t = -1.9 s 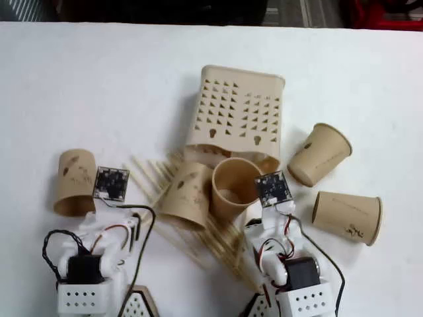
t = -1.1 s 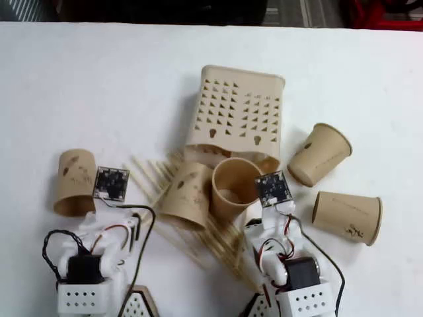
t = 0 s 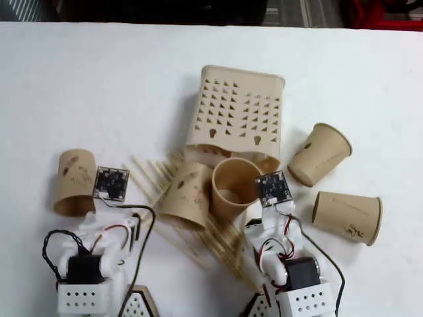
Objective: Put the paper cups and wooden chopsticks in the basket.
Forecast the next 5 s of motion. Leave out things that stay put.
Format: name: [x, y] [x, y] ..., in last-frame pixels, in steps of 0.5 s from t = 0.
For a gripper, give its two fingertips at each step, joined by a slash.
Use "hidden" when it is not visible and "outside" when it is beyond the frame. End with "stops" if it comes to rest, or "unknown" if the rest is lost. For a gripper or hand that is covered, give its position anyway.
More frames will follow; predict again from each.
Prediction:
beige plastic basket: [237, 119] [237, 119] [237, 119] [237, 119] [237, 119] [233, 113] [229, 111] [230, 115] [233, 100] [239, 90] [242, 85]
right gripper: [266, 198]/[272, 197] [268, 197]/[274, 195] [277, 180]/[296, 179] [275, 159]/[302, 156] [261, 151]/[286, 139] [261, 145]/[274, 137] [265, 128]/[274, 125] [273, 106]/[281, 105] [282, 89]/[290, 90] [286, 74]/[295, 75] [259, 66]/[279, 65]

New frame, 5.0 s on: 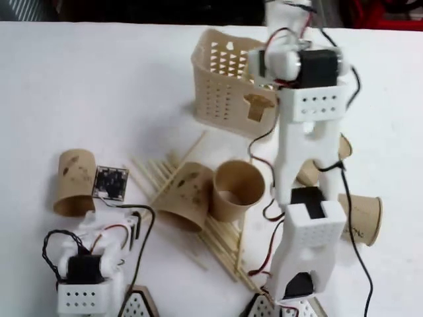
beige plastic basket: [242, 85] [244, 82] [243, 82] [243, 83] [239, 88] [237, 93] [232, 96] stops
wooden chopstick: [177, 169] [177, 169] [177, 169] [177, 169] [177, 169] [175, 174] [170, 181] [169, 184] stops
left gripper: [108, 193]/[114, 194] [108, 193]/[114, 194] [108, 193]/[114, 194] [108, 193]/[114, 194] [108, 193]/[114, 194] [108, 193]/[114, 194] [108, 193]/[114, 194] [108, 193]/[114, 194] [108, 193]/[114, 194] [108, 193]/[114, 194] [118, 192]/[125, 196]
right gripper: [259, 66]/[279, 65] [200, 69]/[218, 58] [196, 72]/[211, 60] [200, 67]/[210, 61] [197, 74]/[206, 68] [197, 77]/[204, 71] [197, 83]/[210, 71] [210, 91]/[227, 78] [240, 133]/[259, 122] [253, 174]/[273, 164] [254, 183]/[272, 175]

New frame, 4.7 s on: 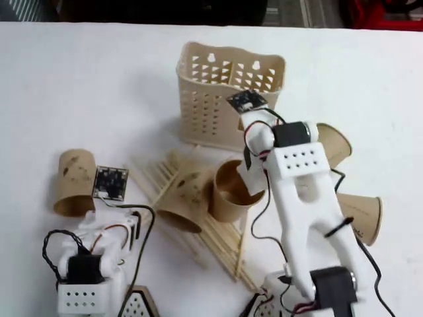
brown paper cup: [236, 190] [237, 190] [239, 189] [240, 189] [240, 186] [243, 164] [249, 129] [257, 91] [258, 62] [251, 60] [250, 62]
brown paper cup: [186, 197] [186, 195] [186, 194] [186, 193] [189, 177] [189, 177] [204, 191] [238, 206] stops
left gripper: [108, 193]/[114, 194] [125, 192]/[132, 197] [142, 192]/[150, 200] [159, 191]/[168, 203] [161, 180]/[166, 186] [161, 179]/[165, 183] [160, 182]/[164, 187] [162, 184]/[171, 193] [170, 190]/[198, 216] [192, 193]/[215, 224] [199, 193]/[222, 227]
right gripper: [252, 184]/[272, 174] [255, 182]/[271, 175] [258, 181]/[271, 176] [262, 180]/[270, 176] [263, 175]/[271, 172] [270, 153]/[277, 150] [280, 117]/[288, 114] [288, 80]/[297, 77] [286, 54]/[295, 52] [276, 57]/[284, 57] [272, 60]/[280, 60]

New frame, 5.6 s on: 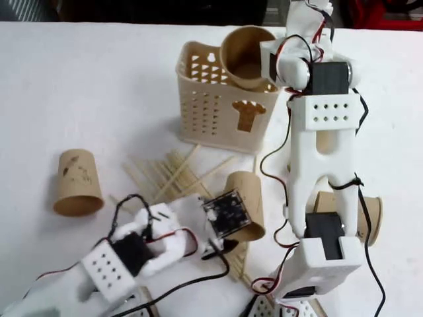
brown paper cup: [249, 62] [253, 82] stops
brown paper cup: [241, 206] [248, 204] [238, 199] [227, 151] [234, 108] [252, 78] [262, 68] [262, 67] [255, 75] stops
wooden chopstick: [249, 217] [254, 217] [258, 218] stops
left gripper: [218, 201]/[239, 239] [229, 200]/[241, 221] [224, 193]/[228, 199] [206, 151]/[211, 156] [212, 108]/[217, 112] [234, 71]/[239, 75] [246, 56]/[252, 60] [239, 40]/[249, 44] [221, 44]/[235, 52] [207, 63]/[222, 74] [184, 80]/[202, 92]
right gripper: [271, 61]/[282, 60] [270, 61]/[291, 60] [301, 75]/[327, 77] [321, 107]/[349, 111] [321, 125]/[350, 131] [320, 131]/[349, 139] [320, 131]/[349, 139] [324, 128]/[354, 137] [330, 129]/[360, 136] [329, 132]/[355, 137] [325, 131]/[345, 136]

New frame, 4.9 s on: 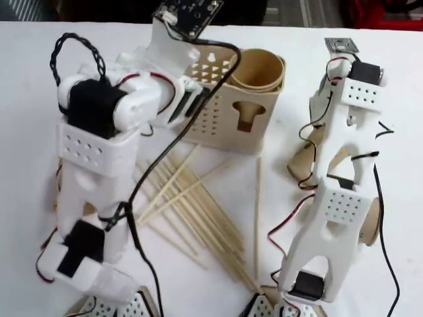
brown paper cup: [320, 155] [327, 151] [332, 146] [334, 139] [338, 118] [316, 87] [298, 50] [277, 46] [259, 67] [255, 71] [255, 71]
brown paper cup: [77, 183] [77, 183] [77, 183] [77, 183] [77, 183] [75, 181] [75, 186] [77, 187] [78, 181] [68, 165] [102, 123]
brown paper cup: [348, 217] [353, 222] [355, 224] [354, 223] [355, 224] hidden [355, 224] stops
left gripper: [192, 78]/[209, 90] [154, 90]/[176, 101] [113, 120]/[136, 132] [67, 174]/[84, 191] [57, 193]/[78, 206] [55, 193]/[76, 203] [54, 197]/[67, 205] [58, 202]/[66, 207] [54, 201]/[60, 204] [37, 190]/[44, 192] [73, 139]/[80, 142]
right gripper: [325, 131]/[346, 136] [327, 130]/[341, 134] [329, 126]/[339, 129] [332, 118]/[341, 121] [335, 96]/[344, 98] [307, 71]/[316, 69] [274, 47]/[282, 42] [246, 49]/[259, 40] [249, 69]/[272, 55] [283, 91]/[311, 87] [312, 119]/[341, 123]

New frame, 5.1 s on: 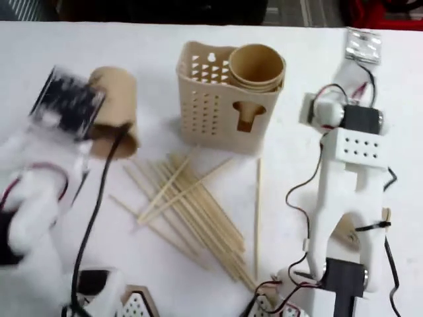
brown paper cup: [111, 113] [163, 95] [216, 76] [235, 70] [239, 71] [249, 71] [262, 71] [263, 78] [274, 62] [264, 55] [251, 55]
left gripper: [83, 127]/[90, 130] [136, 103]/[142, 106] [188, 79]/[194, 83] [213, 73]/[219, 76] [222, 58]/[228, 61] [231, 51]/[236, 55] [242, 55]/[247, 59] [245, 63]/[250, 67] [256, 53]/[262, 56] [247, 43]/[253, 45] [236, 45]/[243, 48]
right gripper: [317, 125]/[346, 131] [319, 129]/[347, 137] [321, 132]/[347, 143] [321, 133]/[348, 145] stops

